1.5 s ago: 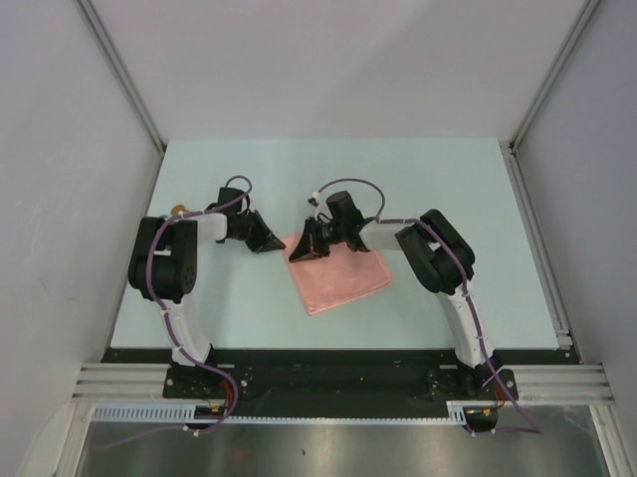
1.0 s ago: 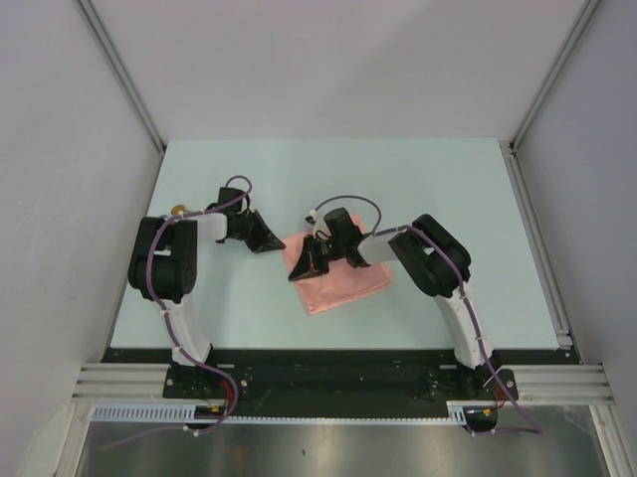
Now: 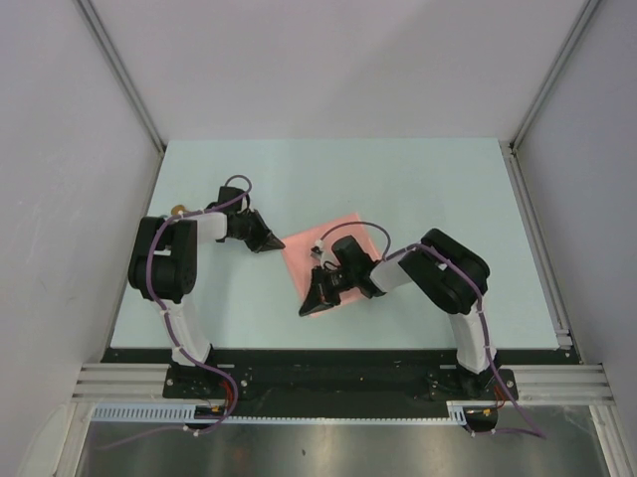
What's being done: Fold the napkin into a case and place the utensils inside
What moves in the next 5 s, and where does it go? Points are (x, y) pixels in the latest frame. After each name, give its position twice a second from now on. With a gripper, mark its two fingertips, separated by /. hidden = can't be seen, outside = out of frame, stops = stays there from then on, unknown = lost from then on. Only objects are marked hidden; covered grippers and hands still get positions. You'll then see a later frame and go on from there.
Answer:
robot's left gripper: (282, 246)/(282, 246) (275, 244)/(279, 241) (310, 255)/(313, 254) (307, 256)/(310, 255) (306, 257)/(310, 256) (291, 253)/(295, 251) (283, 258)/(287, 256) (282, 263)/(285, 261) (278, 263)/(282, 261) (278, 263)/(281, 262) (297, 237)/(300, 235)
robot's right gripper: (300, 313)/(300, 313) (311, 285)/(320, 284) (382, 273)/(392, 275) (386, 278)/(392, 280) (387, 278)/(387, 278) (341, 258)/(341, 258) (307, 251)/(307, 251) (296, 242)/(296, 242) (287, 238)/(287, 238) (284, 237)/(287, 238) (325, 218)/(331, 220)

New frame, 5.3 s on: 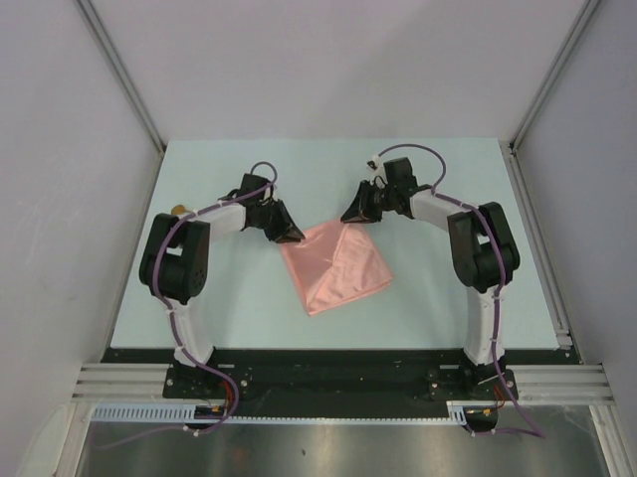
robot's left gripper: (301, 239)/(303, 237) (297, 241)/(300, 239) (290, 241)/(293, 239) (315, 256)/(317, 255) (307, 295)/(307, 294) (308, 298)/(308, 298) (312, 291)/(313, 291) (309, 309)/(309, 309) (295, 265)/(307, 261) (278, 243)/(289, 239) (275, 246)/(286, 242)
robot's right gripper: (342, 220)/(343, 220) (340, 225)/(341, 226) (338, 220)/(339, 221) (336, 218)/(337, 219) (336, 223)/(337, 224) (336, 223)/(336, 224) (337, 216)/(338, 217) (338, 215)/(340, 215) (336, 205)/(339, 207) (332, 207)/(339, 208) (299, 267)/(314, 259)

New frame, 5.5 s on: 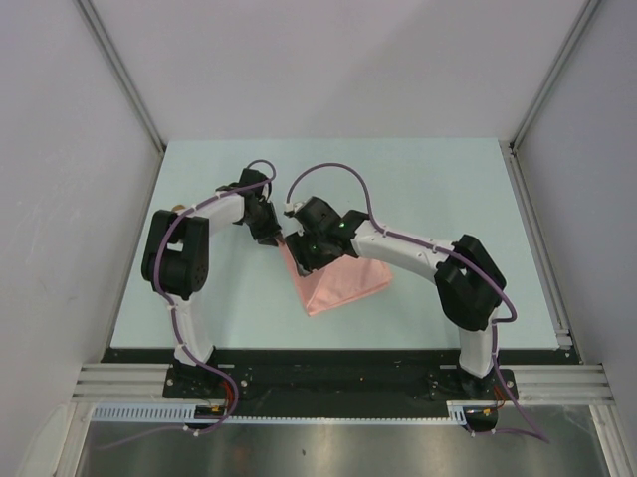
robot's right gripper: (300, 273)/(316, 264) (297, 294)/(307, 287) (299, 303)/(304, 298) (315, 306)/(318, 304) (313, 307)/(317, 303) (303, 305)/(312, 297) (302, 315)/(311, 307) (310, 309)/(311, 307) (311, 306)/(311, 306) (307, 295)/(307, 295) (307, 290)/(307, 290)

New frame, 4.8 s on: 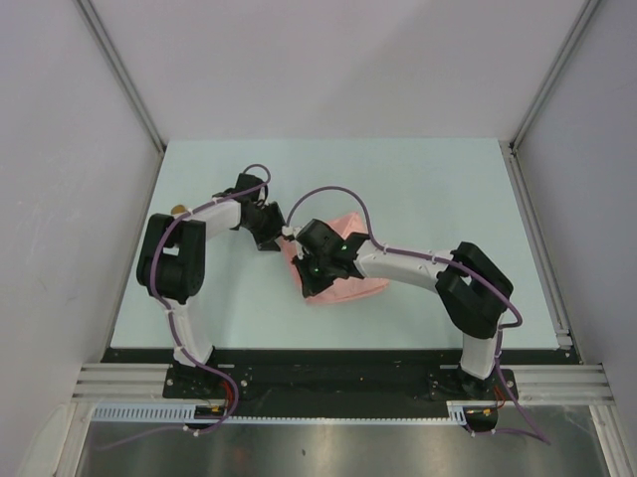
pink cloth napkin: (335, 260) (337, 260) (333, 262) (292, 267) (227, 264) (276, 277) (315, 291) stops
robot's left gripper: (280, 249)/(293, 241) (283, 247)/(293, 240) (285, 244)/(285, 244) (238, 223)/(238, 223) (245, 213)/(245, 213) (328, 250)/(328, 250) (346, 232)/(360, 230) (316, 225)/(339, 226) (251, 300)/(274, 294) (258, 320)/(276, 313) (266, 321)/(273, 317)
robot's right gripper: (306, 294)/(306, 294) (307, 289)/(307, 289) (304, 290)/(304, 290) (243, 298)/(243, 298) (235, 298)/(235, 298) (331, 316)/(331, 316) (360, 321)/(362, 321) (373, 293)/(388, 297) (356, 294)/(367, 295) (355, 315)/(363, 315) (358, 319)/(365, 319)

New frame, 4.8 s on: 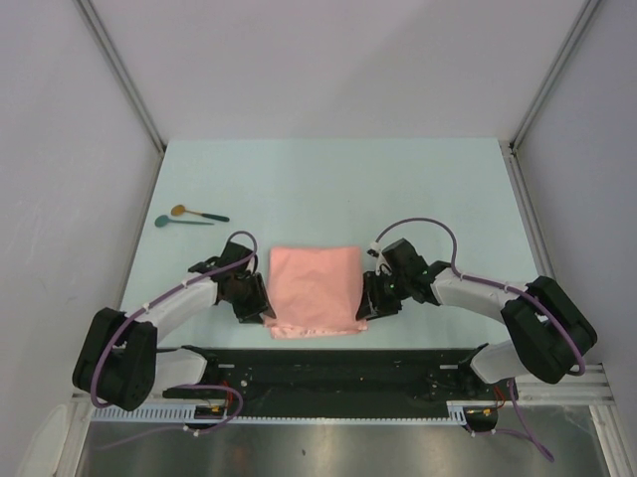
pink cloth napkin: (315, 291) (315, 292) (316, 294) (317, 296) (317, 297) (317, 298) (317, 297) (317, 297) (322, 291) (332, 281) (335, 277)
robot's left gripper: (263, 320)/(274, 315) (271, 320)/(272, 320) (277, 324)/(277, 324) (278, 327)/(278, 327) (279, 331)/(279, 331) (275, 338)/(285, 333) (261, 286)/(281, 276) (267, 264)/(284, 255) (262, 259)/(279, 249) (273, 260)/(288, 251) (267, 249)/(283, 238)
robot's right gripper: (357, 318)/(365, 318) (358, 320)/(365, 320) (358, 319)/(363, 319) (367, 314)/(369, 314) (362, 324)/(369, 324) (368, 321)/(368, 321) (358, 281)/(374, 283) (347, 253)/(360, 254) (355, 251)/(355, 251) (372, 236)/(378, 236) (350, 240)/(370, 235)

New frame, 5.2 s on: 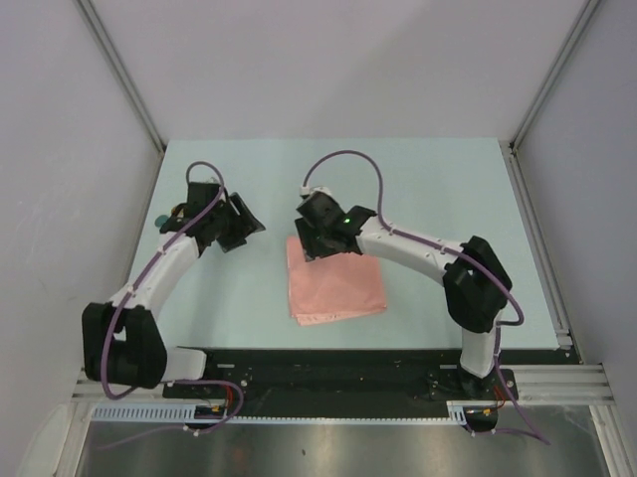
pink cloth napkin: (335, 277) (335, 277) (335, 277) (338, 277) (343, 275) (346, 276) (349, 276) (355, 277) (358, 277) (362, 276) (363, 276)
robot's left gripper: (246, 240)/(262, 228) (218, 235)/(238, 220) (224, 242)/(244, 228) (238, 252)/(258, 239) (276, 265)/(294, 252) (291, 258)/(306, 246) (305, 244)/(307, 243) (327, 242)/(327, 242) (334, 241)/(334, 241) (346, 240)/(347, 240) (351, 243)/(351, 243)
robot's right gripper: (309, 255)/(329, 249) (283, 287)/(301, 282) (288, 292)/(298, 290) (297, 289)/(297, 289) (306, 282)/(306, 282) (309, 281)/(309, 281) (318, 280)/(318, 280) (336, 287)/(336, 287) (344, 284)/(344, 284) (354, 286)/(354, 286) (357, 286)/(357, 286)

